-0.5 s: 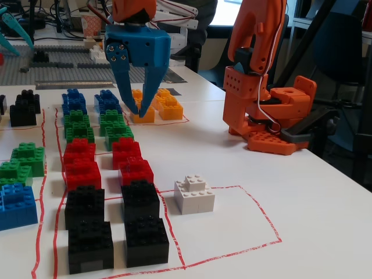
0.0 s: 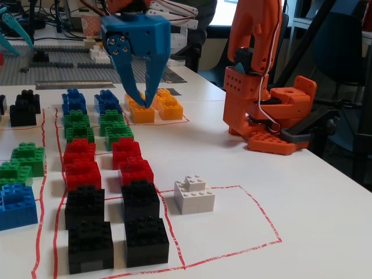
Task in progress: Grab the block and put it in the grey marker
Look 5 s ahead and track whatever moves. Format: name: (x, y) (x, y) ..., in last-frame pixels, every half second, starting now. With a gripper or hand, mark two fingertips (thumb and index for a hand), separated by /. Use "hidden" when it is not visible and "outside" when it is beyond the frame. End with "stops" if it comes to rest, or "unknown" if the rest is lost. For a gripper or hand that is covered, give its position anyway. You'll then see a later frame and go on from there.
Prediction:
white block: (194, 195) (194, 195) (194, 195) (194, 195) (194, 195) (194, 195) (192, 195) (189, 195) (194, 193) (187, 115) (167, 87)
black block: (140, 201) (140, 201) (140, 201) (140, 201) (140, 201) (140, 201) (136, 202) (130, 202) stops
gripper: (148, 113)/(148, 113) (179, 121)/(179, 121) (230, 131)/(230, 131) (233, 151)/(222, 143) (230, 161)/(213, 142) (217, 175)/(203, 152) (209, 188)/(199, 165) (209, 195)/(200, 173) (210, 194)/(202, 180) (196, 122)/(189, 114) (173, 93)/(171, 88)

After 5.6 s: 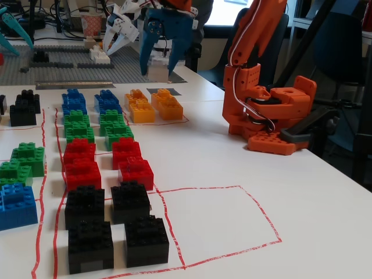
white block: (158, 70) (162, 68) (161, 76) (159, 84) stops
red block: hidden hidden hidden hidden (5, 87) (10, 102) (19, 128) hidden (19, 128) stops
red block: hidden hidden hidden hidden hidden hidden (8, 119) (19, 142) stops
hand on the right: outside outside outside outside (6, 78)/(20, 86) (8, 90)/(25, 97) (12, 110)/(32, 116) (23, 139)/(57, 151) outside outside (0, 81)/(2, 92)
gripper: (164, 78)/(164, 74) (169, 77)/(169, 73) (167, 83)/(168, 79) (171, 86)/(171, 79) (181, 77)/(182, 73) (158, 57)/(158, 56) (148, 77)/(148, 77) (151, 92)/(151, 92) (149, 113)/(149, 113) (156, 120)/(156, 120) (156, 120)/(156, 120)

